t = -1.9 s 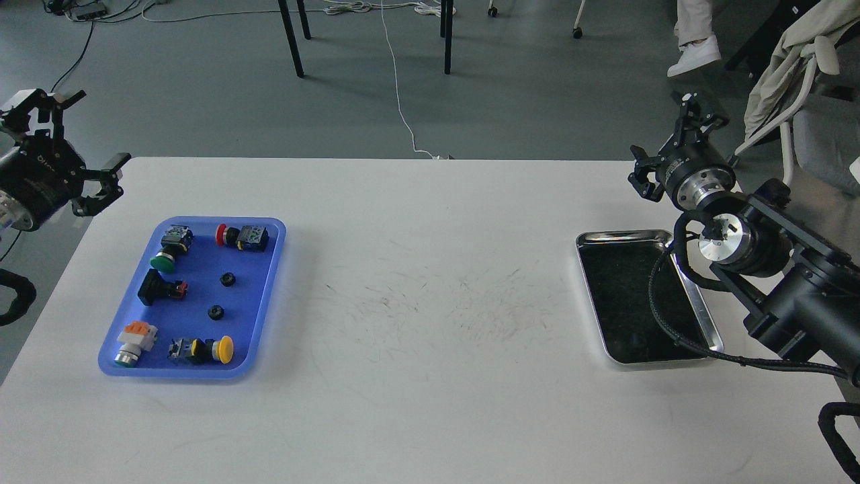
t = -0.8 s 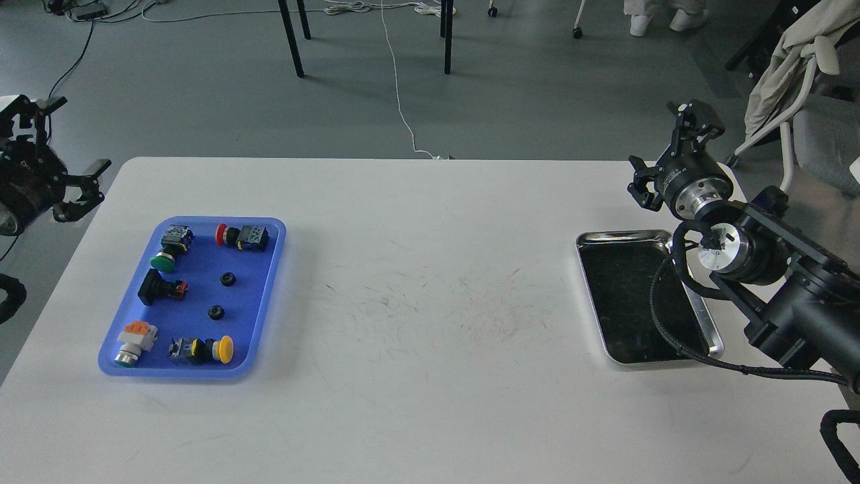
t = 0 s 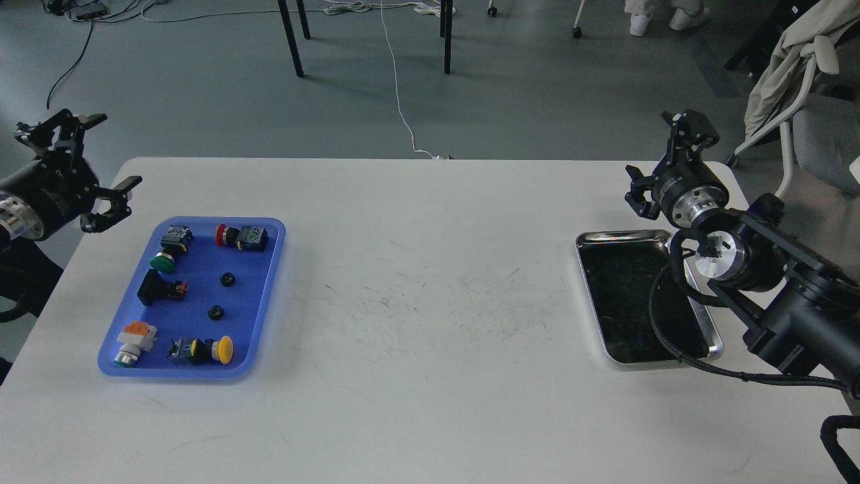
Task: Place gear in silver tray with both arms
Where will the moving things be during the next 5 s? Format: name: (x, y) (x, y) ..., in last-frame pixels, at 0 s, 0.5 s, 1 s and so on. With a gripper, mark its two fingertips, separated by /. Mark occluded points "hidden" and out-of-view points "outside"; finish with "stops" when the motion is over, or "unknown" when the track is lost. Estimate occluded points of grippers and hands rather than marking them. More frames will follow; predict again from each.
robot's left gripper: (96, 121)/(132, 177) (97, 128)/(130, 184) (91, 137)/(115, 195) (84, 106)/(115, 165) (78, 84)/(116, 144) (80, 75)/(114, 134) (123, 65)/(125, 116) (144, 69)/(137, 112) (211, 162)/(172, 166) (253, 196)/(219, 195) (261, 253)/(228, 223)
robot's right gripper: (666, 114)/(632, 163) (665, 119)/(632, 167) (665, 120)/(631, 168) (664, 119)/(632, 167) (665, 119)/(632, 167) (665, 120)/(632, 168) (666, 124)/(634, 172) (668, 123)/(636, 171) (691, 102)/(652, 150) (712, 88)/(671, 138) (712, 81)/(671, 131)

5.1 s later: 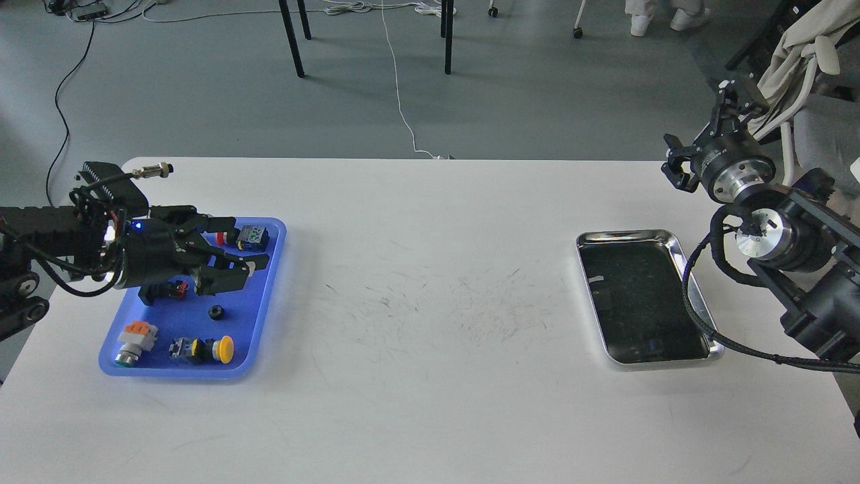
small black gear: hidden hidden (228, 280) (228, 280) (228, 280) (228, 280) (228, 280) (228, 278) (224, 274) (218, 259) (270, 208)
robot's left gripper: (264, 258)/(232, 226) (272, 263)/(241, 230) (249, 272)/(219, 243) (248, 283)/(222, 257) (240, 280)/(217, 257) (236, 280)/(220, 264) (239, 284)/(223, 269) (236, 280)/(228, 273) (232, 283)/(229, 280) (217, 257)/(214, 255) (274, 196)/(271, 195)

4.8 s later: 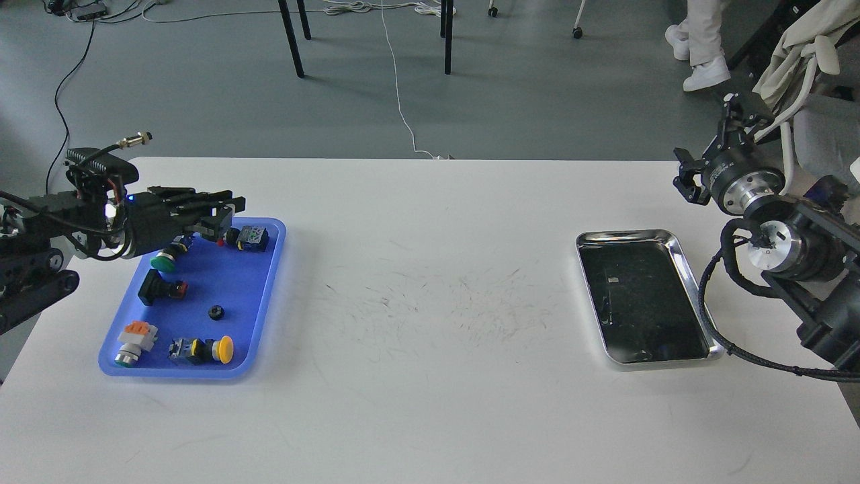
small black gear: (238, 203) (344, 219) (443, 273) (509, 312) (516, 317) (509, 312) stops
robot's left gripper: (243, 196)/(240, 195) (346, 217)/(344, 215) (447, 267)/(445, 264) (515, 321)/(513, 318) (514, 311)/(511, 308) (510, 310)/(507, 307) (509, 317)/(504, 312) (510, 322)/(501, 312) (513, 318)/(501, 307) (536, 275)/(516, 263) (435, 146)/(406, 146)
robot's right gripper: (716, 93)/(680, 145) (728, 85)/(691, 138) (729, 84)/(695, 137) (743, 75)/(704, 129) (743, 75)/(704, 129) (741, 77)/(703, 131) (740, 79)/(703, 133) (739, 80)/(702, 133) (739, 81)/(702, 134) (739, 83)/(708, 138) (681, 75)/(673, 132)

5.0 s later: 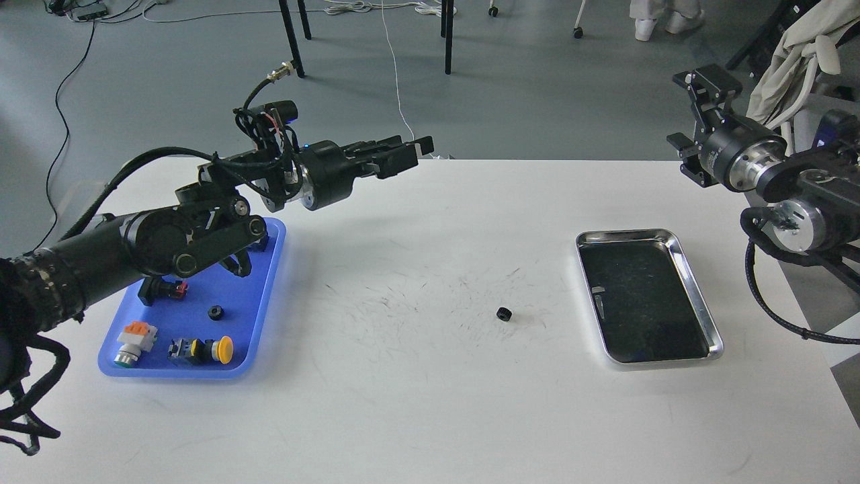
robot's left gripper: (432, 144)/(403, 144) (279, 74)/(257, 101) (147, 65)/(142, 109) (128, 77)/(136, 127) (139, 88)/(157, 139) (121, 79)/(155, 131) (123, 107)/(158, 157) (120, 111)/(155, 161) (115, 115)/(150, 165) stops
robot's right gripper: (680, 75)/(673, 131) (632, 84)/(646, 132) (573, 128)/(604, 159) (539, 167)/(580, 173) (520, 211)/(562, 198) (517, 207)/(559, 198) (497, 262)/(532, 232) (489, 308)/(514, 271) (499, 326)/(519, 291) (505, 329)/(523, 298) (502, 330)/(516, 304)

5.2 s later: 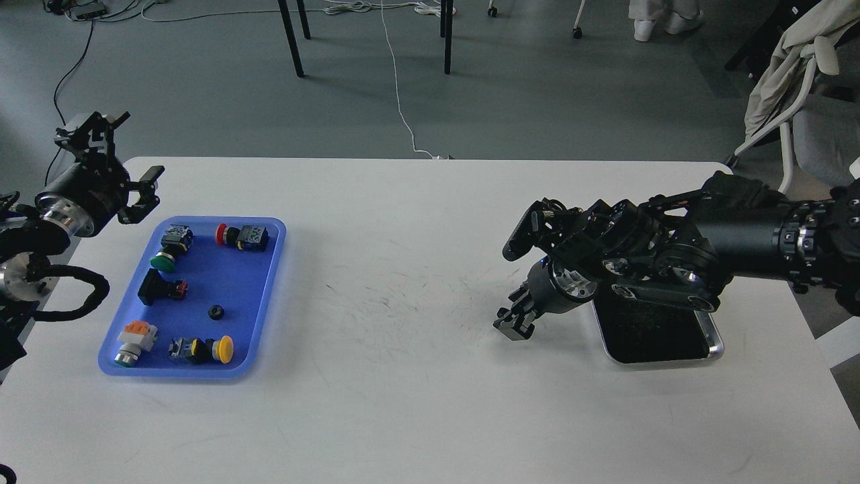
small black gear: (504, 315) (504, 315) (503, 314) (506, 304) (558, 249) (611, 241) (658, 230) (653, 226) (647, 235) (637, 253) (633, 261)
robot's right gripper: (502, 327)/(515, 304) (506, 326)/(514, 313) (510, 324)/(512, 319) (508, 317)/(510, 314) (565, 253)/(567, 251) (648, 249)/(649, 249) (656, 237)/(657, 238) (648, 230)/(648, 230) (639, 249)/(640, 249) (632, 257)/(636, 261) (622, 253)/(632, 262)

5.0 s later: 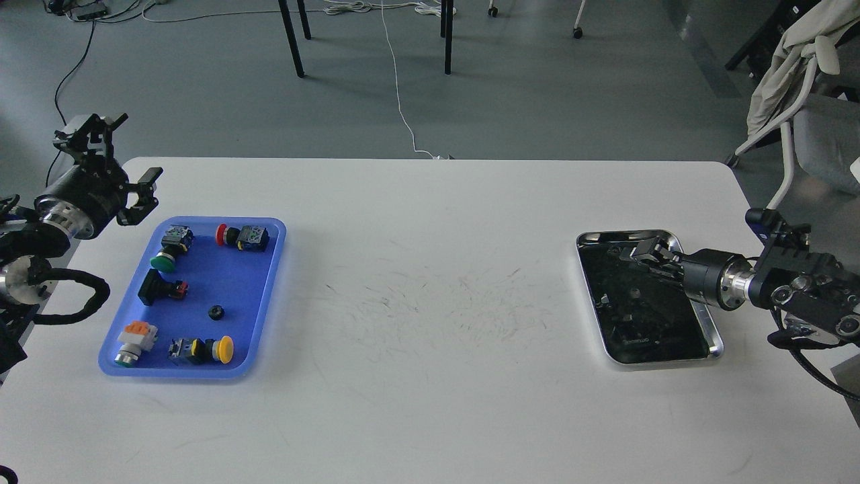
robot's left gripper: (117, 120)/(153, 169) (116, 120)/(152, 168) (83, 114)/(122, 165) (90, 134)/(127, 185) (75, 125)/(113, 179) (93, 111)/(132, 165) (108, 101)/(129, 162) (151, 148)/(141, 191) (217, 205)/(190, 211) (247, 220)/(216, 215) (241, 285)/(211, 262)
robot's right gripper: (622, 252)/(632, 262) (631, 214)/(650, 237) (660, 151)/(667, 185) (713, 91)/(694, 137) (731, 93)/(703, 144) (664, 103)/(638, 152) (661, 93)/(634, 143) (659, 95)/(632, 145) (659, 95)/(632, 145) (664, 91)/(636, 142) (667, 93)/(640, 144)

